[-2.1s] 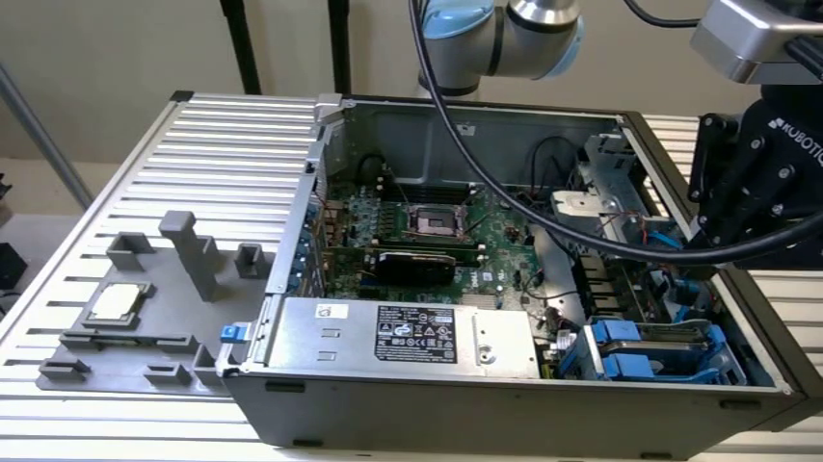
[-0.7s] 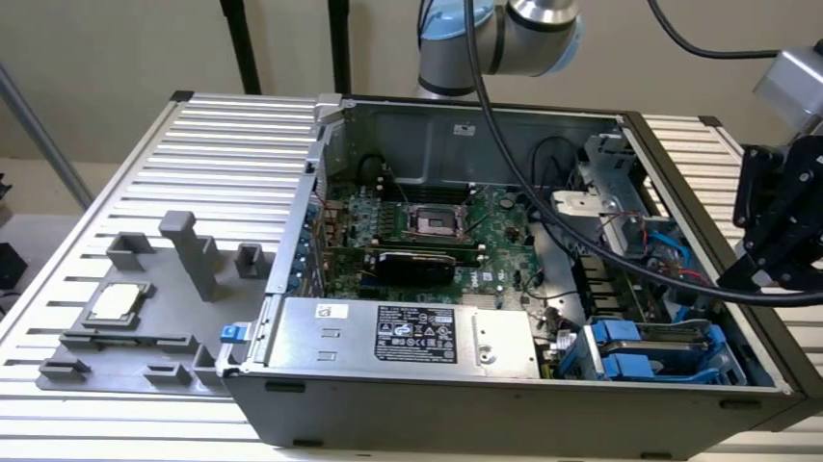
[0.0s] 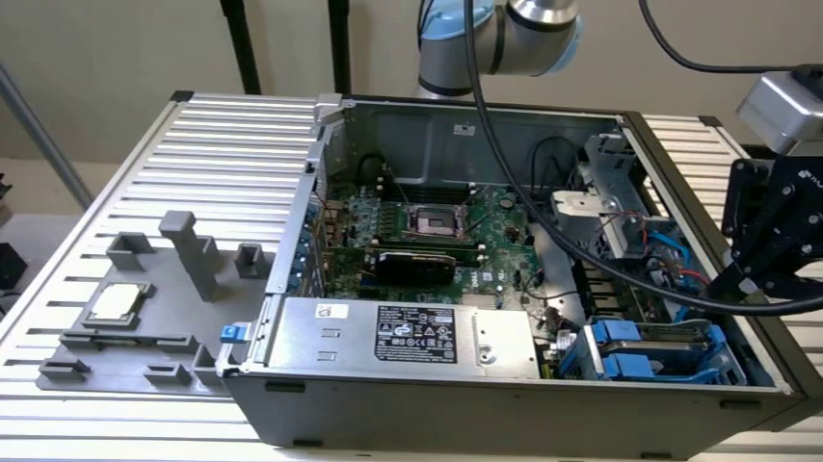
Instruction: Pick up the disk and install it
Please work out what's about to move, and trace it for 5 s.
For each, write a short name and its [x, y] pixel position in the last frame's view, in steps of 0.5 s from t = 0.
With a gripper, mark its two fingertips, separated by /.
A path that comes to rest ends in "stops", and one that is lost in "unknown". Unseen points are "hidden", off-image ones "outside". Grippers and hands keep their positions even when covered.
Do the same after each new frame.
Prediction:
black two-finger gripper: [705, 289]/[711, 296] [694, 291]/[701, 299] [684, 293]/[691, 300] [675, 293]/[682, 301] [665, 294]/[673, 301] [653, 287]/[680, 308] [645, 278]/[684, 317] [642, 277]/[680, 320] [647, 283]/[686, 328] [655, 289]/[695, 336] [667, 292]/[704, 339]

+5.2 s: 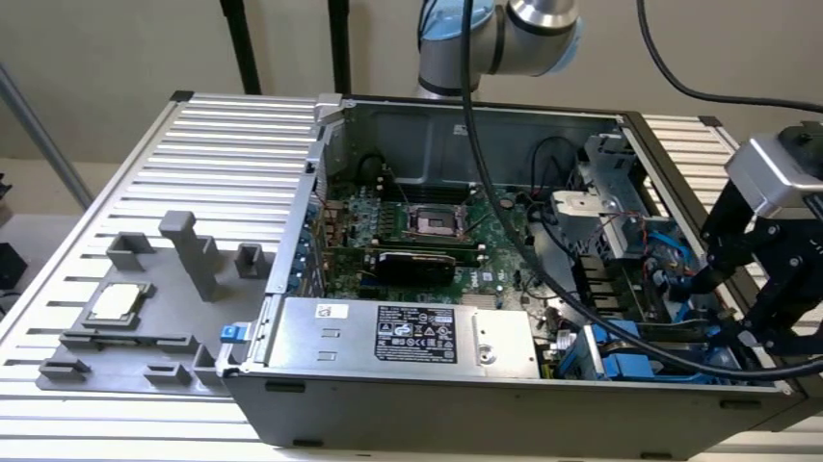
black two-finger gripper: [671, 293]/[707, 340] [678, 297]/[710, 339] [684, 301]/[713, 339] [691, 305]/[716, 338] [693, 306]/[717, 337] [692, 305]/[716, 337] [692, 307]/[712, 334] [693, 312]/[707, 330] stops

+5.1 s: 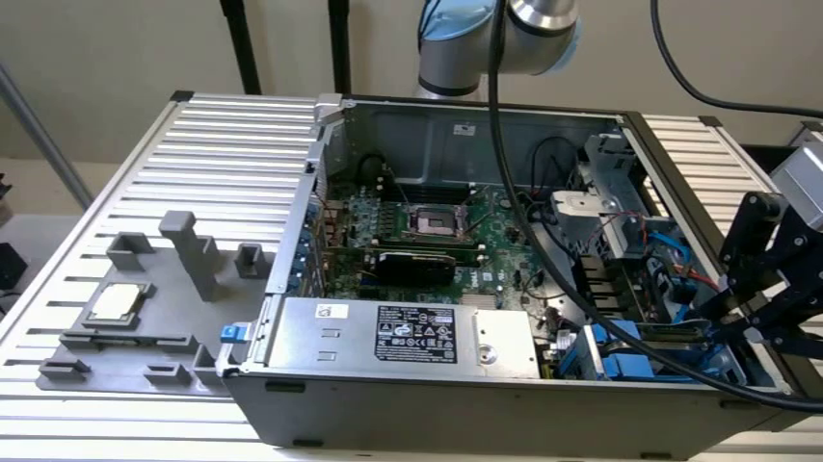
red-wired drive cable with black connector: [693, 284] [693, 284] [693, 284] [693, 284] [693, 285] [693, 285] [689, 285] [683, 285] [675, 284] [671, 284] [668, 284]
black two-finger gripper: [689, 314]/[709, 336] [697, 312]/[714, 336] [699, 311]/[715, 337] [697, 312]/[714, 338] [699, 318]/[708, 331] [698, 319]/[706, 330] [690, 319]/[698, 329] [680, 318]/[688, 328] [673, 315]/[681, 326] [668, 314]/[676, 324] [664, 314]/[672, 324]

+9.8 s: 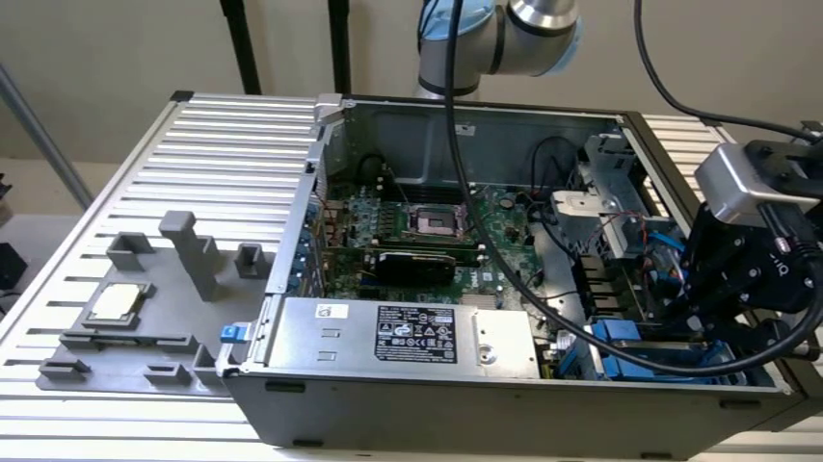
red-wired drive cable with black connector: [656, 289] [655, 290] [655, 290] [655, 290] [655, 289] [654, 288] [648, 285] [643, 284] stops
black two-finger gripper: [657, 314]/[665, 325] [658, 315]/[666, 326] [658, 316]/[666, 326] [658, 316]/[666, 326] [662, 313]/[669, 324] [657, 312]/[665, 322] [642, 312]/[650, 322] [632, 311]/[639, 321] [622, 309]/[630, 320] [625, 304]/[633, 314] [628, 299]/[636, 309]

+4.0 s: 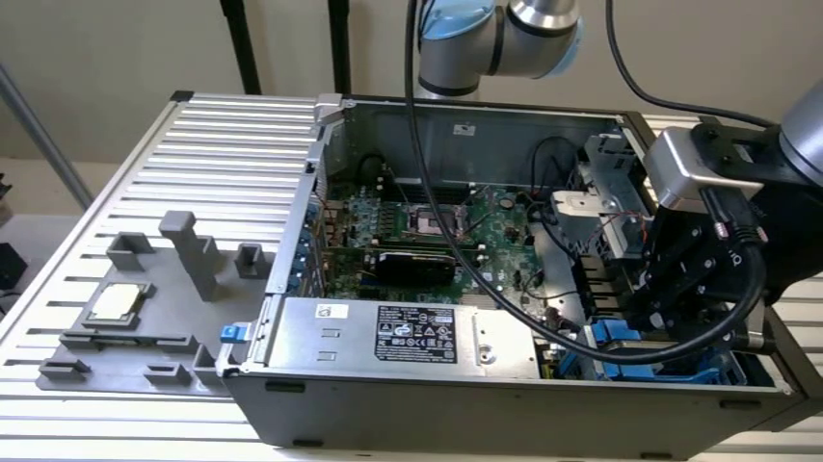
red-wired drive cable with black connector: [638, 282] [639, 280] [640, 278] [641, 276] [643, 273] [647, 269] [649, 267] stops
black two-finger gripper: [622, 309]/[630, 320] [625, 304]/[633, 314] [628, 299]/[636, 309] [631, 293]/[639, 304] [635, 285]/[643, 295] [641, 275]/[650, 287] [647, 268]/[657, 286] [653, 265]/[664, 285] stops

